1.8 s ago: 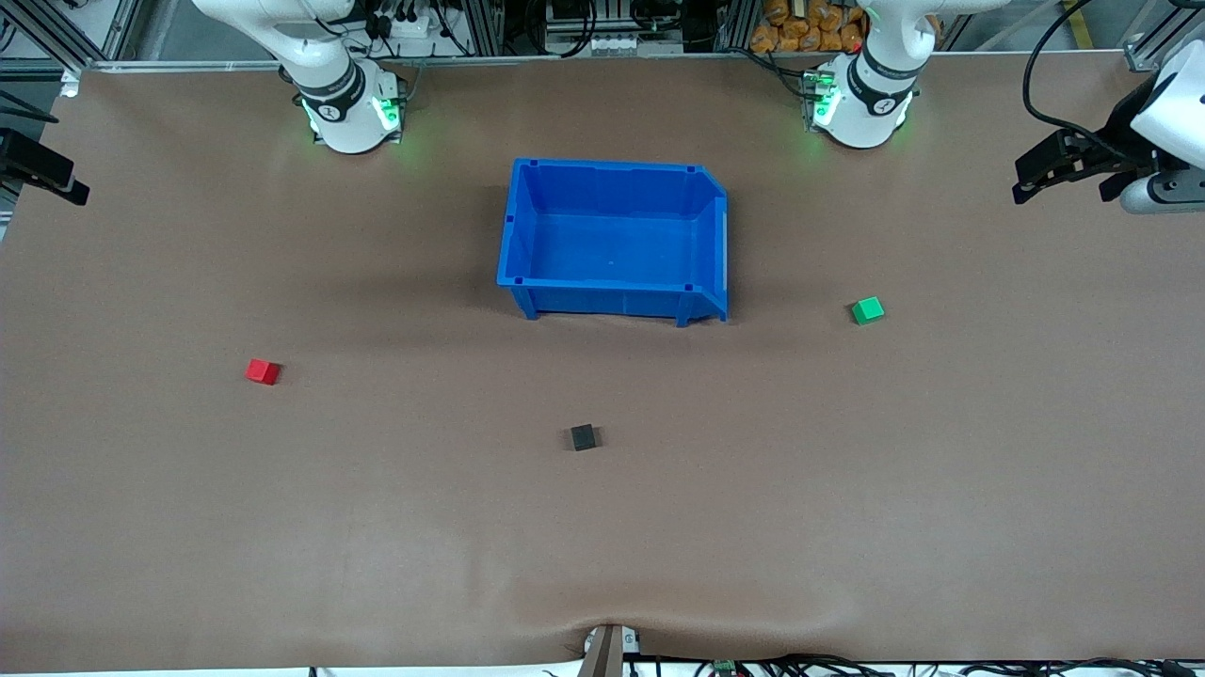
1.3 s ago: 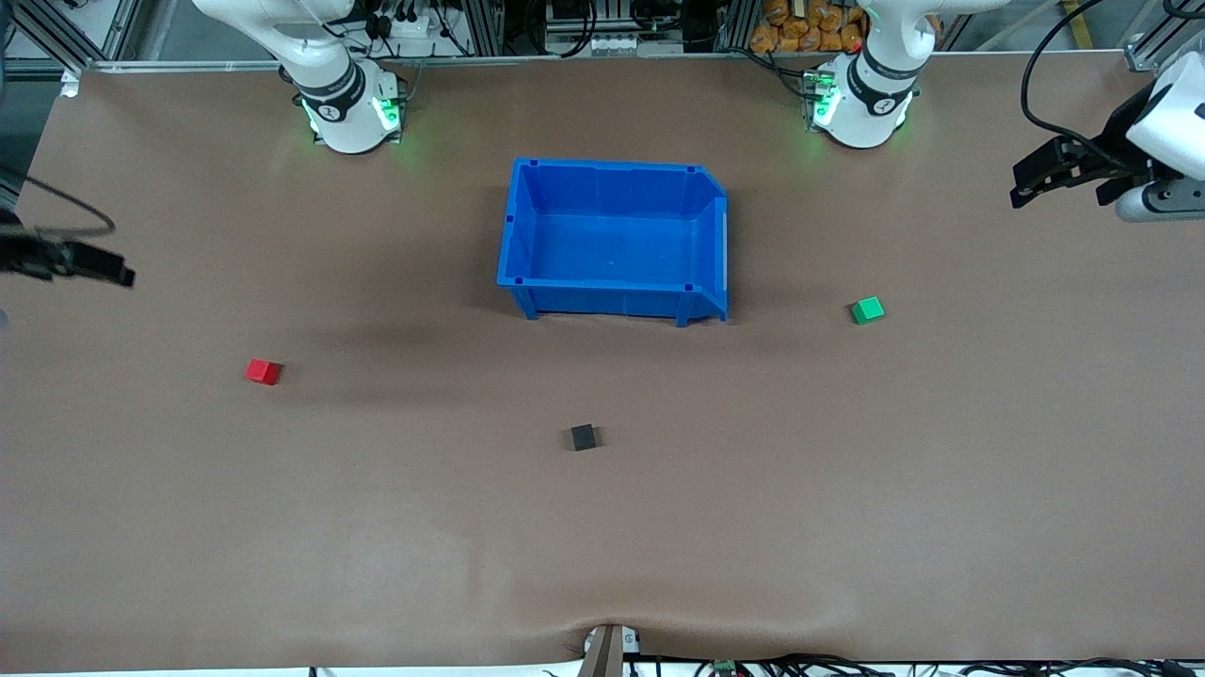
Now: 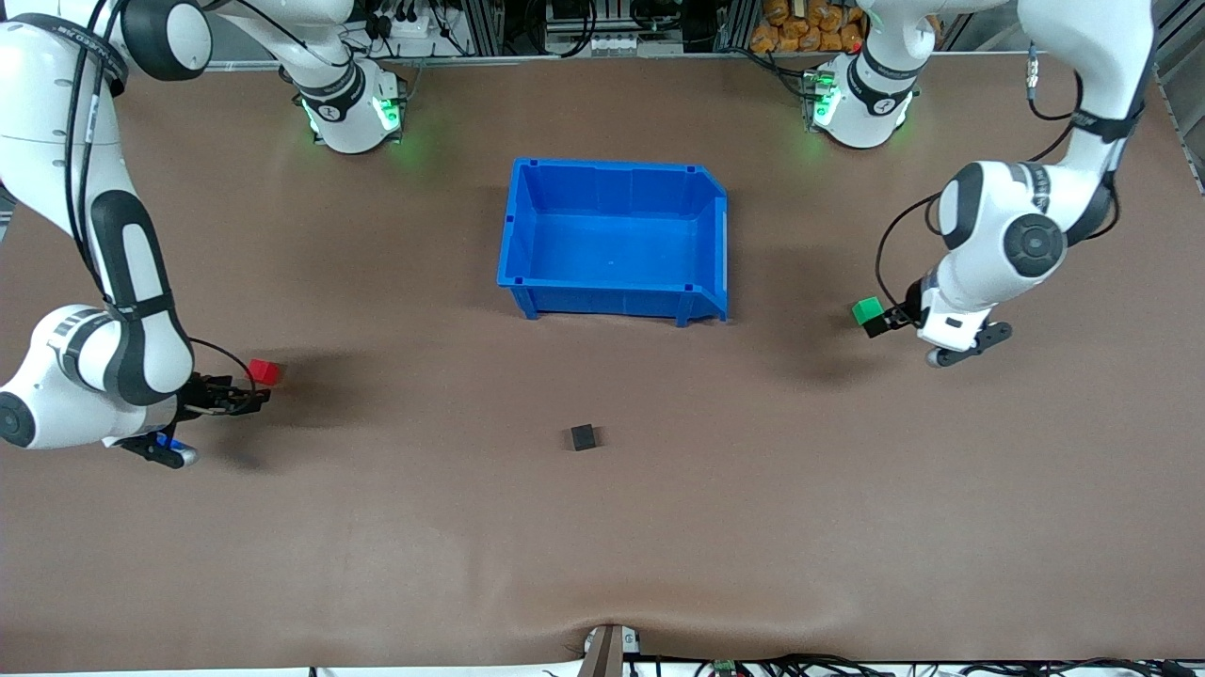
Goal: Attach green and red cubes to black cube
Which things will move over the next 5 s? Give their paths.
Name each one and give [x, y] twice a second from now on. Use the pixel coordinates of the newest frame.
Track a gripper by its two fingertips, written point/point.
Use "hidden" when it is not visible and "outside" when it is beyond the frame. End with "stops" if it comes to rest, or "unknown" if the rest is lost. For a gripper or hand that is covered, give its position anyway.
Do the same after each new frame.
red cube: [264, 372] [280, 380] [297, 387] [368, 410] [458, 439] [529, 456] [565, 439] [586, 433] stops
black cube: [584, 436] [584, 436] [584, 436] [584, 436] [584, 436] [584, 436] [586, 436] [607, 430] stops
green cube: [868, 310] [867, 318] [866, 325] [834, 345] [792, 370] [762, 387] [753, 385] [731, 386] [700, 394] [677, 402] [658, 410]
robot's left gripper: [874, 333]/[917, 312] [858, 322]/[894, 304] [863, 328]/[878, 318] [840, 377]/[846, 359] [791, 392]/[792, 372] [765, 399]/[764, 379] [759, 397]/[757, 376] [732, 397]/[730, 376] [706, 403]/[702, 382] [675, 412]/[669, 392] [662, 420]/[657, 399]
robot's right gripper: [234, 381]/[270, 395] [259, 375]/[275, 381] [265, 381]/[282, 391] [398, 405]/[409, 424] [468, 440]/[471, 462] [528, 451]/[527, 472] [563, 432]/[563, 453] [587, 424]/[587, 445] [580, 419]/[578, 464] [465, 418]/[477, 472] [323, 393]/[348, 449]

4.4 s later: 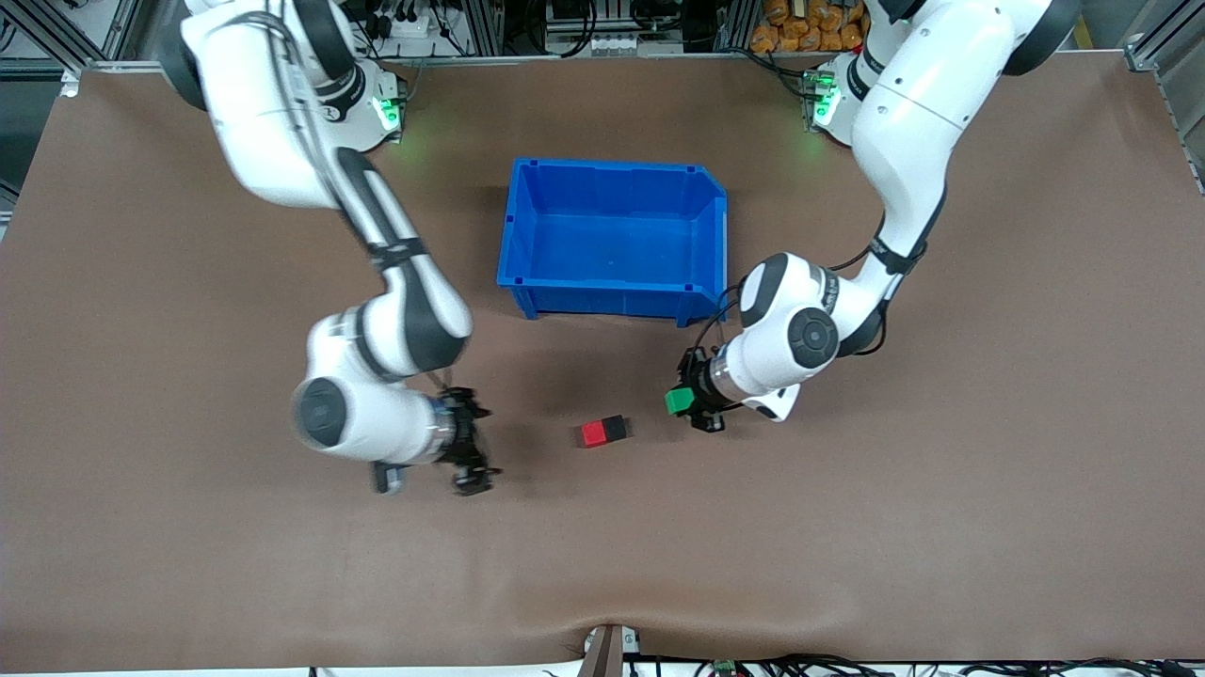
green cube: [680, 401] [659, 408] [651, 420] [641, 425] [636, 425] [637, 416] stops
robot's left gripper: [681, 410]/[676, 389] [664, 419]/[659, 398] [657, 429]/[652, 409] [648, 438]/[643, 418] [637, 433]/[634, 413] [643, 421]/[641, 401] [642, 422]/[641, 390] [663, 425]/[669, 373] [767, 399]/[806, 351] [896, 355]/[954, 318] [1022, 282]/[1093, 262]
robot's right gripper: [485, 418]/[496, 472] [346, 401]/[368, 458] [156, 322]/[208, 358] [51, 247]/[125, 263] [72, 227]/[143, 238] [34, 195]/[116, 203] outside/[69, 194] outside/[75, 182] stops

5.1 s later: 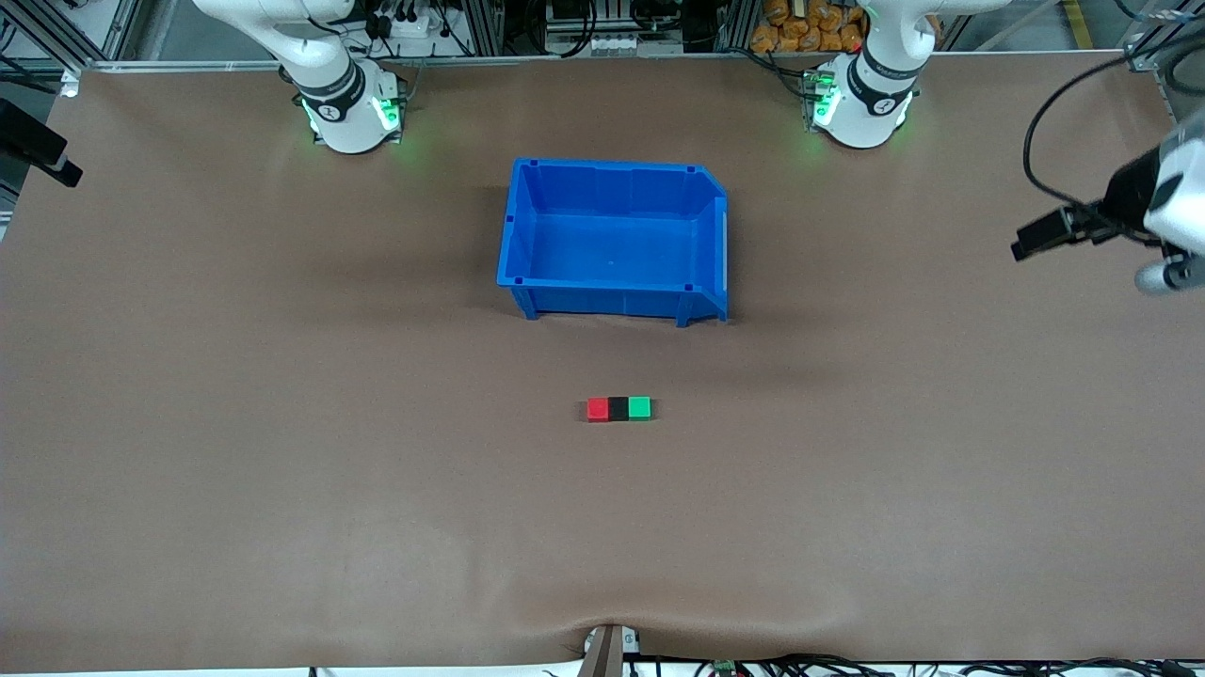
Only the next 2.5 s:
robot's left gripper: [1022, 255]/[1094, 238] [1020, 198]/[1094, 185] [1035, 192]/[1112, 178] [1039, 198]/[1116, 184] stops

